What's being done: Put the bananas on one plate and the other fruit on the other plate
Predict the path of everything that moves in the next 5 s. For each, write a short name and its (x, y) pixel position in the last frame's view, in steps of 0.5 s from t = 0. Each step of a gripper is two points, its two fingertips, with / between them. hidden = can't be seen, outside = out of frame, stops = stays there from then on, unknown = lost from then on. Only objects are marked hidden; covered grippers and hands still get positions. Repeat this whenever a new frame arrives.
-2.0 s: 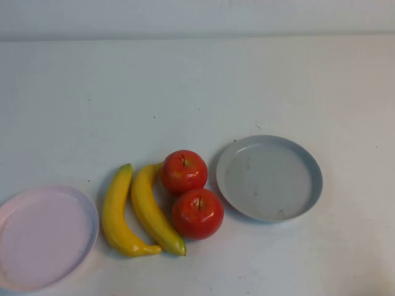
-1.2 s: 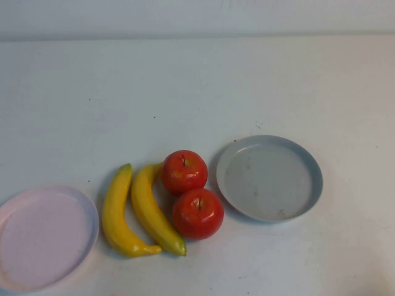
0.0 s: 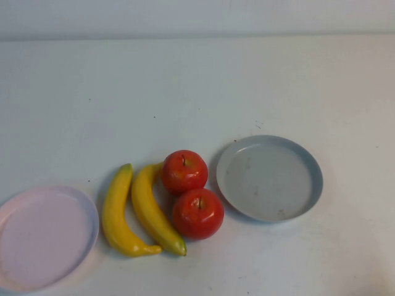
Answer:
red apple: (184, 173) (184, 173) (184, 173) (184, 173) (184, 174) (184, 174) (180, 167) (169, 150) (158, 132) (68, 174) (50, 224)
robot's left gripper: outside (31, 226)/(31, 226) (109, 159)/(109, 159) (164, 130)/(166, 132) (169, 132)/(201, 154) (172, 138)/(203, 161) (173, 153)/(203, 175) (177, 155)/(203, 173) (155, 112)/(183, 133) (34, 162)/(72, 174) (33, 202)/(69, 213)

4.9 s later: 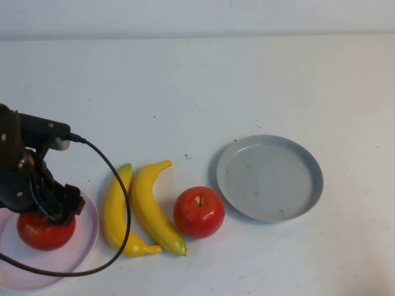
red apple: (46, 226) (67, 215) (65, 213) (63, 217) (64, 218) (64, 218) (66, 217) stops
red apple: (199, 212) (199, 212) (199, 212) (199, 212) (199, 212) (198, 211) (197, 202) (78, 161) (12, 213) (9, 257) (19, 254)
robot's left gripper: (29, 207)/(65, 217) (32, 194)/(75, 206) (146, 163)/(176, 196) (195, 184)/(218, 220) (193, 185)/(214, 221) (189, 187)/(209, 222) (190, 184)/(208, 214) (67, 125)/(104, 144) outside/(3, 216) outside/(27, 251) outside/(17, 229)

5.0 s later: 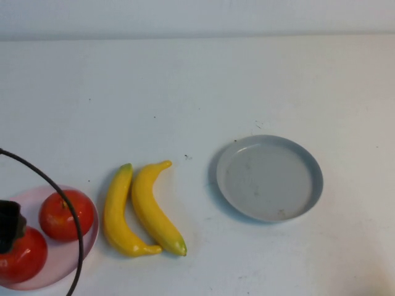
robot's left gripper: outside/(17, 229) outside outside outside outside outside stops
robot's right gripper: outside outside outside outside outside outside outside outside outside outside (308, 240)/(308, 240)

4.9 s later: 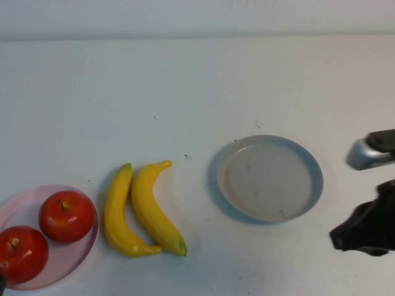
yellow banana: (151, 208) (151, 208) (151, 208) (184, 183) (223, 163) (249, 168) (249, 173) stops
yellow banana: (119, 216) (119, 216) (119, 216) (119, 216) (119, 216) (119, 216) (120, 215) (125, 209) (131, 203) (181, 178) (260, 154)
robot's right gripper: (342, 238)/(342, 238) (175, 235)/(188, 224) (134, 211)/(156, 197) (147, 220)/(162, 210) (219, 167)/(237, 162) (230, 176)/(250, 174) (174, 172)/(202, 164) (112, 252)/(136, 231) (119, 254)/(134, 239) (157, 194)/(174, 183) (256, 173)/(274, 169)

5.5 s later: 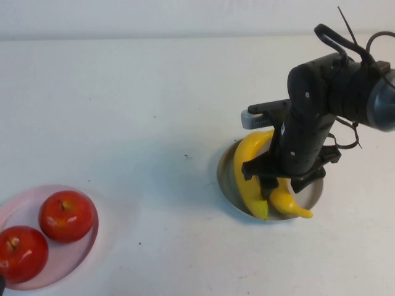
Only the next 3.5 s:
robot's right gripper: (267, 193)/(292, 189) (263, 188)/(278, 183) (302, 187)/(302, 187) (388, 237)/(389, 236) outside outside outside outside

